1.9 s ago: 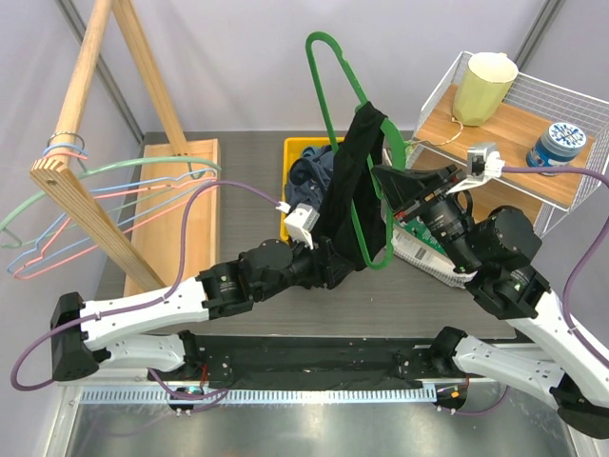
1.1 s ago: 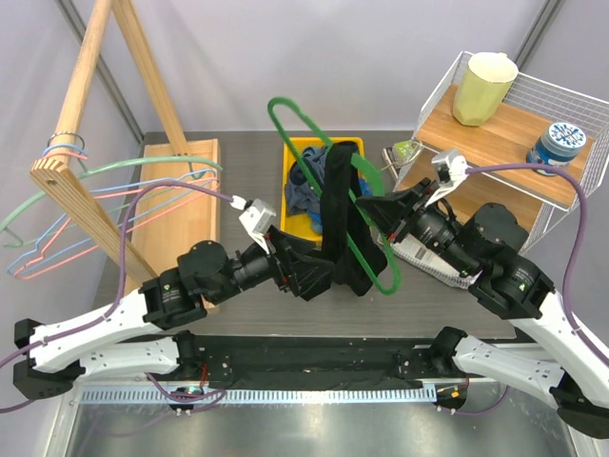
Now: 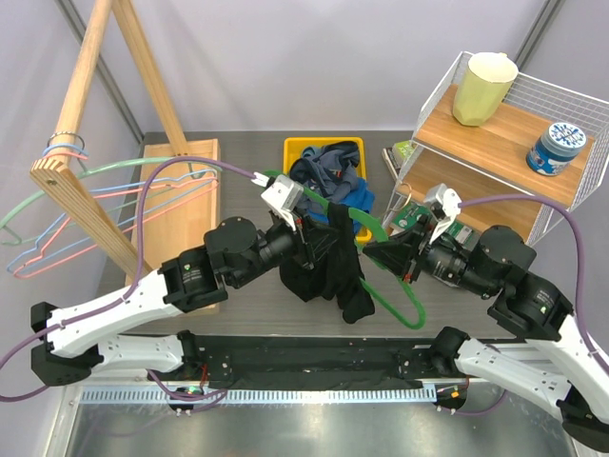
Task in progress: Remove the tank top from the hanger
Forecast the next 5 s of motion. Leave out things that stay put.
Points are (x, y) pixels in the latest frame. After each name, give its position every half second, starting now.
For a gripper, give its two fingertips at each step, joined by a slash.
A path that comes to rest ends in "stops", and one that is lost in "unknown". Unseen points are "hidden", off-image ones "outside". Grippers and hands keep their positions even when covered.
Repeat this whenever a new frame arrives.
black tank top: (329, 267) (326, 265) (322, 267) (319, 271) (320, 278) stops
dark green hanger: (353, 245) (368, 263) (403, 269) (440, 270) (422, 289) (385, 332) (371, 357) (371, 354) (372, 348) (375, 344) (379, 341)
robot's left gripper: (338, 229)/(342, 231) (339, 225)/(339, 226) (313, 186)/(314, 186) (316, 209)/(318, 210) (299, 220)/(323, 248) (307, 225)/(323, 269) (365, 250)/(359, 300) (382, 276)/(377, 302) (382, 282)/(382, 285) (343, 245)/(352, 286) (339, 284)/(345, 315)
robot's right gripper: (364, 247)/(365, 246) (375, 258)/(376, 256) (404, 286)/(405, 284) (457, 272)/(459, 271) (427, 286)/(429, 285) (391, 323)/(392, 321) (384, 348)/(384, 346) (383, 347)/(383, 345) (381, 339)/(381, 337) (387, 338)/(387, 336) (394, 332)/(394, 330)

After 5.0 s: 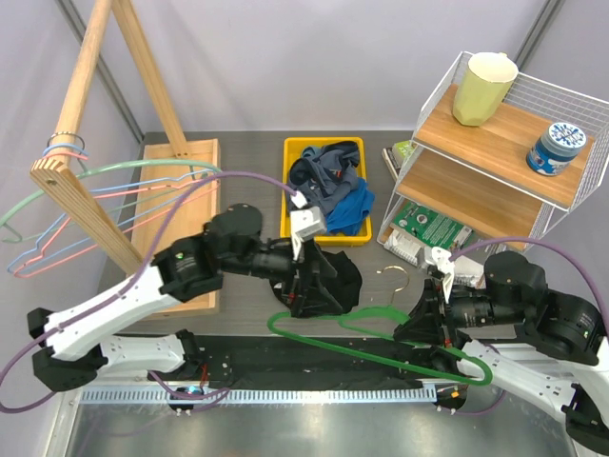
dark green hanger: (380, 342) (372, 334) (342, 309) (314, 306) (306, 302) (323, 274) (337, 240) (283, 193) (211, 162) (177, 156) (185, 152)
robot's left gripper: (336, 276)/(342, 310) (347, 312)/(347, 313) (316, 302)/(316, 302) (280, 301)/(280, 302) (276, 291)/(277, 302) (242, 241)/(264, 272) (232, 249)/(252, 281) (243, 271)/(261, 301) (233, 284)/(247, 314) (234, 291)/(246, 318) (239, 292)/(253, 318)
robot's right gripper: (393, 333)/(394, 331) (390, 324)/(390, 322) (398, 335)/(405, 300) (410, 324)/(415, 301) (406, 316)/(406, 315) (416, 312)/(416, 311) (403, 275)/(403, 275) (340, 212)/(341, 211) (265, 172)/(266, 171) (241, 170)/(242, 169) (253, 165)/(253, 164)

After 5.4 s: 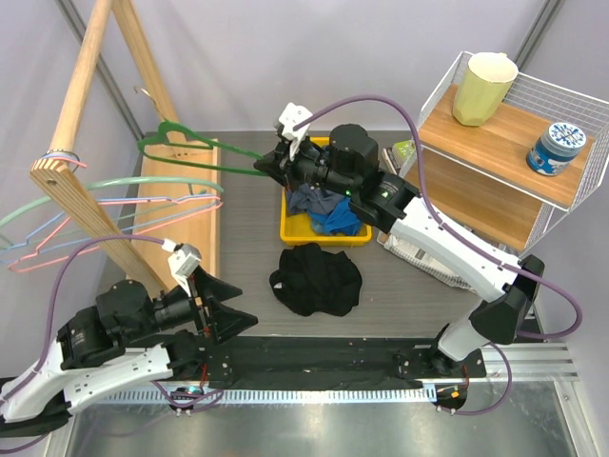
black tank top: (316, 280) (316, 280) (316, 280) (316, 280) (316, 280) (316, 280) (318, 279) (320, 275) (330, 259) (341, 235) (334, 213)
dark green hanger: (195, 149) (149, 122) (134, 168) (121, 169) (120, 169) (109, 170) (121, 173) (111, 175) (109, 174) (112, 171) (116, 172)
robot's left gripper: (244, 292)/(259, 317) (250, 297)/(266, 321) (258, 301)/(274, 326) (277, 309)/(292, 333) (291, 304)/(313, 322) (302, 282)/(334, 294) (311, 278)/(342, 290) (315, 278)/(336, 284) (323, 283)/(324, 284) (340, 222)/(342, 223) (332, 167)/(333, 168)
robot's right gripper: (257, 163)/(257, 162) (231, 140)/(231, 139) (217, 170)/(217, 168) (227, 184)/(241, 158) (301, 206)/(328, 179) (337, 265)/(363, 242) (366, 277)/(391, 254) (376, 279)/(402, 258) (378, 279)/(404, 257) (382, 278)/(408, 256) (384, 277)/(410, 256)

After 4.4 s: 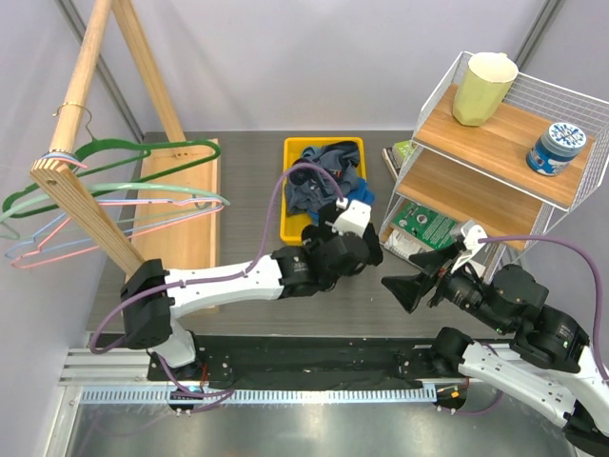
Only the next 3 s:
black tank top: (343, 239) (336, 217) (328, 194) stops
dark green hanger: (111, 171) (116, 172) (120, 172) (121, 173) (120, 174) (120, 174) (125, 177)
robot's left gripper: (342, 239)/(343, 240) (330, 167)/(331, 167) (328, 194)/(330, 194) (316, 193)/(335, 198) (332, 197)/(362, 208) (324, 263)/(343, 279) (291, 301)/(303, 315)
robot's right gripper: (382, 278)/(408, 257) (384, 277)/(410, 256) (384, 277)/(410, 256) (383, 276)/(409, 256) (388, 272)/(416, 254) (395, 256)/(424, 243) (347, 272)/(372, 263)

